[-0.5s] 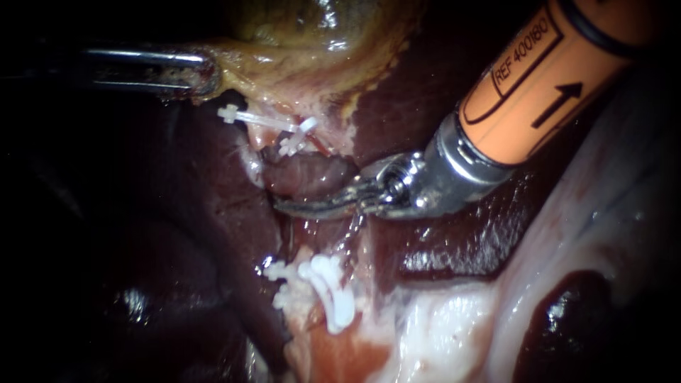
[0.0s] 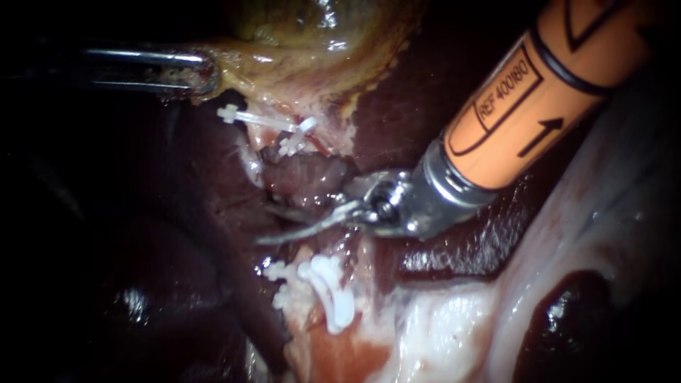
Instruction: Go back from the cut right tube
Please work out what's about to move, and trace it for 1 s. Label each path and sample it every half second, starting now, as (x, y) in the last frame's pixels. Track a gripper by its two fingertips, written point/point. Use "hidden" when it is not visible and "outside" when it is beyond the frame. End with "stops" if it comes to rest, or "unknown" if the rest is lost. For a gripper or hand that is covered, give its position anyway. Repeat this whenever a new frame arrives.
right gripper: (264, 206)/(256, 242) (351, 193)/(353, 255) (451, 178)/(449, 244)

